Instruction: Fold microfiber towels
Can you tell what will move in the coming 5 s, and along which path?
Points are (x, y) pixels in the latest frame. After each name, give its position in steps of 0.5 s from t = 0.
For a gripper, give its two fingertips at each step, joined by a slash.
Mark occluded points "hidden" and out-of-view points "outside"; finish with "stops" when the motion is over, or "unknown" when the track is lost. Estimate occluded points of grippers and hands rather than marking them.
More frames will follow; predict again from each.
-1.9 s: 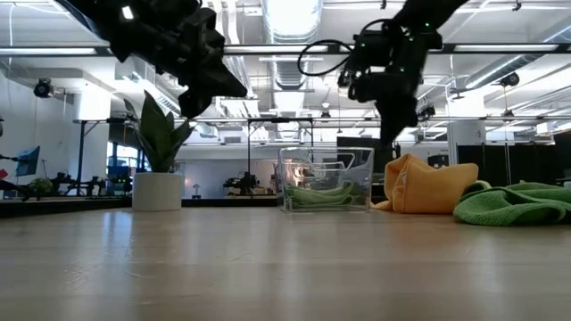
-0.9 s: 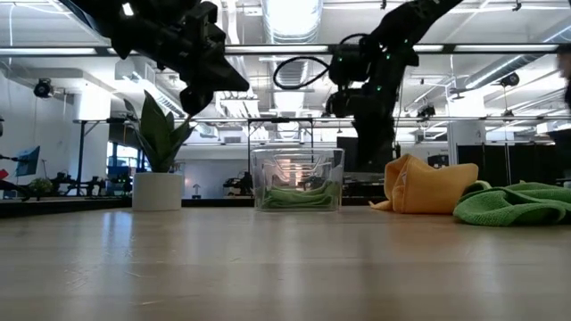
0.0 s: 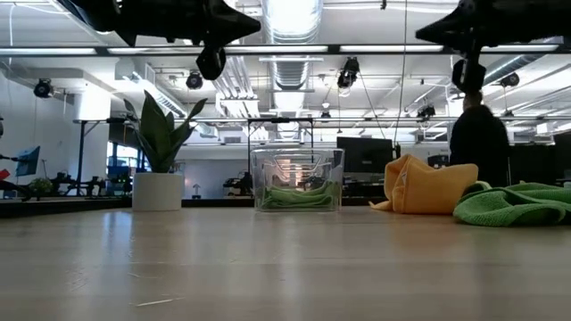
orange microfiber towel: (426, 186) (426, 186) (426, 186) (426, 186) (426, 186) (426, 186) (426, 186) (426, 186) (422, 179) (416, 163) (400, 142)
robot's left gripper: (260, 27)/(260, 27) (277, 41)/(277, 41) (232, 28)/(232, 28) (204, 31)/(204, 31) (210, 47)/(210, 47) (196, 26)/(196, 26) (192, 36)/(192, 36) (197, 50)/(197, 50) (196, 48)/(196, 48) (197, 49)/(197, 49) (222, 62)/(222, 62)
robot's right gripper: (414, 37)/(414, 37) (399, 25)/(399, 25) (379, 39)/(380, 42) (421, 114)/(434, 124) (397, 150)/(408, 152) (383, 156)/(392, 157) (389, 178)/(395, 182) (398, 201)/(403, 201) (399, 197)/(400, 197) (391, 104)/(391, 105) (395, 40)/(395, 40)

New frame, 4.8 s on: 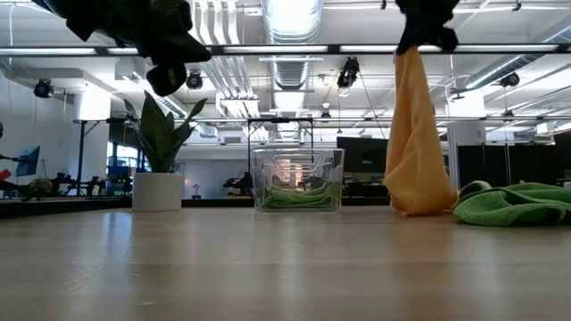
orange microfiber towel: (417, 148) (374, 133) (330, 119) (317, 116) (163, 85) (211, 75) (448, 113) (506, 74) (330, 134) (292, 174) (299, 196)
robot's left gripper: (209, 59)/(209, 59) (224, 61)/(224, 61) (206, 18)/(206, 18) outside (197, 3)/(197, 3) (194, 10)/(194, 10) (202, 25)/(202, 25) (195, 10)/(195, 10) (194, 8)/(194, 8) (188, 48)/(188, 48) (147, 99)/(147, 99)
robot's right gripper: (397, 56)/(397, 56) (364, 15)/(364, 15) outside outside outside outside outside outside (243, 59)/(244, 63) (283, 73)/(291, 101) (359, 110)/(358, 131)

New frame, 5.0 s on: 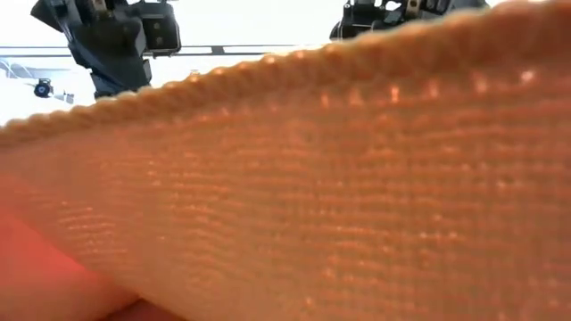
orange microfiber towel: (299, 196) (299, 196) (299, 196) (299, 196) (299, 196) (295, 222) (257, 244) (195, 212) (176, 208) (182, 225) (183, 228)
robot's left gripper: (147, 99)/(147, 99) (79, 171)/(79, 171) (39, 184)/(39, 184) outside (2, 245)/outside (80, 256)/(16, 275) (109, 190)/(109, 190) (155, 129)/(156, 130) (126, 142)/(129, 142) (174, 139)/(177, 106) (212, 208)/(179, 207)
robot's right gripper: (359, 110)/(358, 131) (404, 71)/(394, 105) (461, 23)/(439, 67) (474, 28)/(451, 71) (480, 27)/(456, 71) (506, 18)/(478, 66) (478, 36)/(456, 76) (360, 9)/(357, 46) (321, 27)/(322, 61) (303, 57)/(304, 91) (333, 4)/(335, 59)

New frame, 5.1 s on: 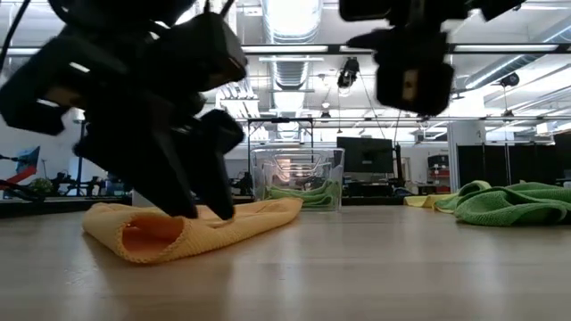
orange microfiber towel: (183, 228) (183, 228) (183, 228) (181, 229) (181, 229) (181, 229) (181, 230) (181, 230) (192, 215) (203, 200) (210, 191)
robot's left gripper: (226, 212)/(194, 215) (223, 206)/(196, 212) (224, 211)/(205, 216) (214, 209)/(212, 209) (218, 198)/(216, 198) (259, 177)/(221, 192) (236, 195)/(193, 208) (225, 228)/(189, 236) (226, 191)/(223, 192) (239, 155)/(239, 155) (242, 157)/(242, 157)
robot's right gripper: outside/(356, 41) outside/(408, 7) outside outside outside outside outside outside outside (310, 14)/(325, 58) (268, 185)/(290, 204)

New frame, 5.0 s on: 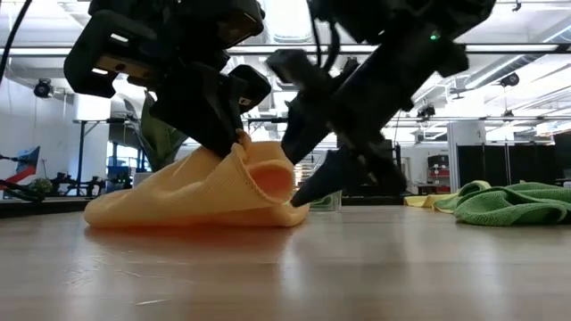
orange microfiber towel: (210, 191) (189, 193) (180, 150) (130, 156) (124, 192) (128, 235) (129, 243) stops
robot's left gripper: (242, 157)/(242, 157) (218, 149)/(218, 149) (162, 56)/(162, 56) (31, 74)/(31, 74) outside outside outside outside outside outside outside
robot's right gripper: (268, 185)/(290, 204) (279, 252)/(303, 253) (277, 251)/(302, 252) (275, 245)/(300, 247) (275, 235)/(299, 238) (268, 115)/(287, 130) outside/(192, 28) (111, 115)/(131, 122) (126, 190)/(138, 183) (137, 198)/(141, 194) (129, 204)/(136, 200)

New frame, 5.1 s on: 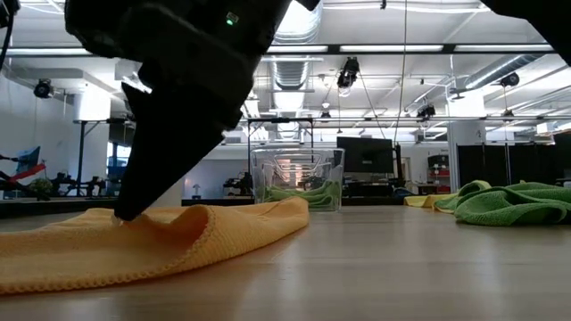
orange microfiber towel: (129, 243) (130, 243) (131, 242) (131, 242) (130, 243) (129, 243) (128, 240) (127, 238) (139, 239) (200, 216) (294, 259)
robot's right gripper: (128, 212)/(136, 207) (134, 213)/(135, 213) (195, 160)/(195, 160) (313, 153)/(313, 153) (108, 160)/(142, 169) (127, 182)/(147, 188) (146, 218)/(163, 219) (152, 197)/(152, 197) (240, 176)/(240, 176) (395, 143)/(395, 143) outside

